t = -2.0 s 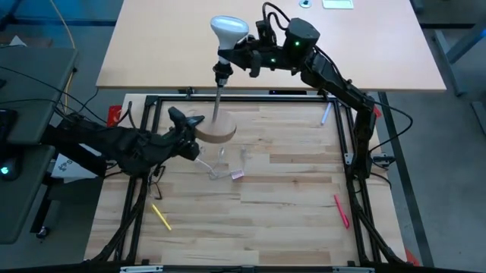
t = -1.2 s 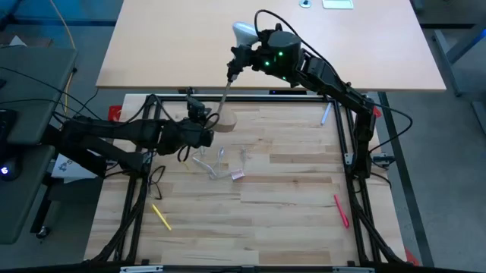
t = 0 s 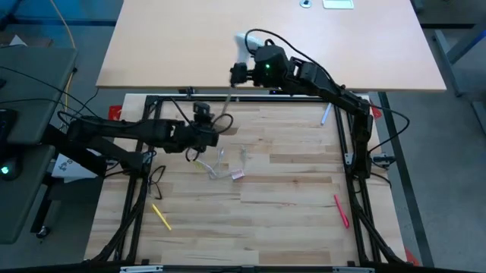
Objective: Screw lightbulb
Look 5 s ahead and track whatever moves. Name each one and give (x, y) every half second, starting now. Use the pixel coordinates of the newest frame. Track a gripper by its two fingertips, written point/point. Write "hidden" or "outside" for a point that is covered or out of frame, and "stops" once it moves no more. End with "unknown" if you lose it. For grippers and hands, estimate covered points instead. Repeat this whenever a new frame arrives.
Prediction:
white light bulb: (247, 47) (206, 34) (242, 61) (238, 70) (236, 59) (234, 49) (224, 35) (215, 25) (252, 37) (266, 42) (271, 45)
lamp with round wooden base: (226, 113) (210, 105) (228, 123) (226, 127) (229, 130) (232, 132) (229, 127) (221, 104) (238, 106) (247, 110) (250, 112)
robot's left gripper: (214, 114)/(213, 119) (201, 111)/(203, 117) (217, 125)/(218, 129) (216, 129)/(216, 133) (203, 111)/(205, 115) (217, 131)/(220, 138) (217, 128)/(220, 134) (212, 106)/(213, 112) (226, 108)/(226, 113) (236, 113)/(236, 118) (238, 113)/(237, 117)
robot's right gripper: (233, 70)/(248, 71) (251, 63)/(266, 58) (260, 78)/(272, 64) (254, 105)/(264, 89) (250, 74)/(259, 64) (253, 55)/(242, 47) (260, 55)/(245, 51) (252, 48)/(266, 42) (255, 56)/(271, 56) (257, 55)/(272, 58) (261, 55)/(275, 59)

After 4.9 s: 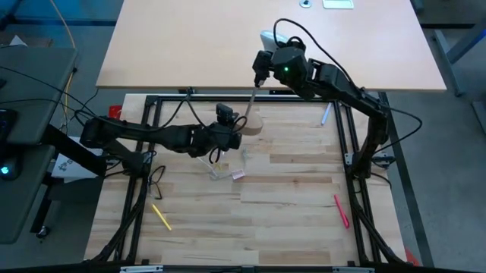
white light bulb: (271, 45) (272, 45) (272, 45) (260, 42) (247, 40) (234, 43) (231, 43) (230, 42) (238, 46) (248, 52) (255, 56)
lamp with round wooden base: (250, 112) (250, 112) (250, 112) (244, 115) (230, 117) (216, 125) (212, 121) (211, 114) (218, 114) (226, 116) (231, 119)
robot's left gripper: (238, 113)/(237, 118) (238, 114)/(238, 118) (239, 114)/(238, 119) (234, 116)/(234, 121) (218, 117)/(218, 122) (202, 122)/(203, 128) (192, 124)/(193, 130) (195, 116)/(196, 121) (207, 116)/(207, 121) (216, 119)/(215, 123) (221, 122)/(219, 126)
robot's right gripper: (261, 55)/(276, 59) (262, 59)/(270, 61) (263, 58)/(271, 60) (254, 58)/(261, 58) (238, 60)/(243, 58) (226, 70)/(228, 65) (226, 83)/(226, 83) (225, 72)/(229, 62) (240, 54)/(252, 53) (241, 68)/(253, 72) (242, 65)/(253, 70)

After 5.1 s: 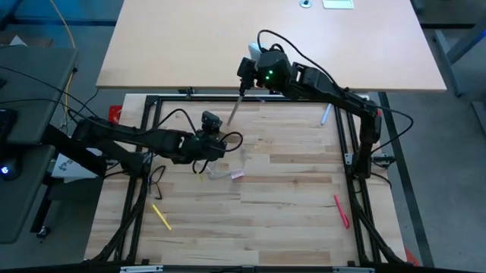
white light bulb: (257, 57) (253, 57) (254, 58) (244, 56) (235, 55) (224, 53) (214, 52) (233, 90) (244, 121) (249, 141) (259, 157)
lamp with round wooden base: (232, 120) (229, 120) (229, 121) (222, 124) (214, 129) (207, 135) (200, 142) (198, 153) (196, 160) (196, 164) (197, 167)
robot's left gripper: (221, 122)/(220, 126) (219, 122)/(217, 127) (220, 123)/(218, 128) (215, 124)/(214, 129) (198, 127)/(198, 133) (193, 135)/(193, 141) (189, 143)/(190, 150) (187, 150)/(185, 155) (183, 154)/(180, 159) (188, 163)/(182, 165) (193, 160)/(188, 161)
robot's right gripper: (242, 66)/(253, 71) (243, 65)/(254, 70) (246, 68)/(253, 70) (242, 70)/(249, 71) (224, 68)/(229, 66) (215, 73)/(216, 69) (221, 80)/(221, 79) (244, 96)/(246, 87) (257, 110)/(261, 99) (257, 140)/(255, 127) (246, 162)/(246, 155)

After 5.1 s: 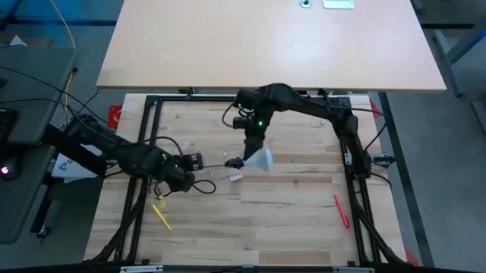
white light bulb: (260, 160) (257, 166) (255, 171) (254, 160) (253, 158) (252, 156) (254, 149) (260, 156) (264, 168) (264, 176) (264, 181)
lamp with round wooden base: (197, 168) (195, 181) (193, 188) (194, 180) (194, 178) (193, 175) (193, 165) (197, 165) (198, 172) (198, 176) (198, 177)
robot's left gripper: (193, 161)/(187, 162) (187, 175)/(182, 177) (185, 181)/(180, 183) (186, 172)/(181, 175) (184, 172)/(179, 175) (184, 170)/(179, 174) (187, 157)/(182, 159) (190, 157)/(185, 158) (195, 164)/(190, 165) (194, 168)/(189, 168) (194, 171)/(189, 170)
robot's right gripper: (245, 160)/(245, 155) (243, 158)/(243, 158) (245, 158)/(241, 145) (250, 164)/(246, 152) (244, 159)/(240, 147) (241, 159)/(237, 147) (244, 167)/(241, 154) (242, 160)/(242, 152) (248, 163)/(251, 162) (249, 170)/(252, 170) (250, 176)/(252, 173)

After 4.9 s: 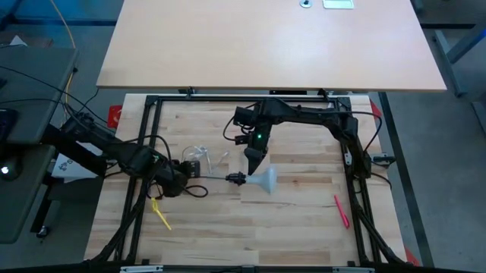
white light bulb: (264, 180) (264, 187) (267, 182) (267, 184) (266, 183) (263, 178) (261, 172) (258, 162) (268, 143) (278, 126) (273, 133)
lamp with round wooden base: (198, 177) (198, 179) (201, 178) (200, 180) (200, 189) (199, 191) (198, 192) (199, 196) (197, 171) (205, 130) (210, 129)
robot's left gripper: (194, 169)/(189, 169) (194, 171)/(189, 171) (196, 171)/(192, 171) (196, 172)/(192, 172) (193, 181)/(188, 182) (191, 185)/(186, 187) (189, 185)/(184, 189) (191, 189)/(186, 193) (188, 167)/(184, 172) (196, 127)/(197, 132) (201, 129)/(202, 133)
robot's right gripper: (250, 175)/(252, 173) (252, 185)/(253, 182) (254, 188)/(256, 185) (254, 188)/(255, 185) (255, 188)/(255, 185) (253, 185)/(252, 180) (251, 177)/(249, 171) (247, 164)/(245, 157) (259, 150)/(257, 143) (265, 123)/(267, 116) (263, 123)/(267, 120)

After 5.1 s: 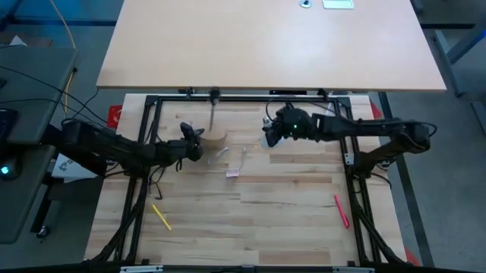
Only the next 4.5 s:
white light bulb: (271, 136) (273, 139) (277, 140) (279, 140) (280, 143) (281, 148) (283, 153) (283, 154) (267, 134) (262, 132)
lamp with round wooden base: (211, 130) (215, 137) (215, 136) (215, 144) stops
robot's left gripper: (203, 130)/(204, 134) (208, 137)/(208, 145) (206, 142)/(209, 153) (209, 165)/(211, 178) (215, 166)/(219, 179) (215, 148)/(220, 158) (204, 142)/(208, 152) (206, 136)/(210, 147) (206, 137)/(211, 148) (195, 131)/(199, 142)
robot's right gripper: (263, 127)/(268, 124) (264, 132)/(269, 128) (269, 133)/(273, 129) (271, 132)/(275, 128) (270, 141)/(273, 137) (277, 147)/(278, 143) (281, 150)/(281, 145) (281, 147)/(282, 139) (281, 152)/(284, 136) (287, 156)/(290, 142)

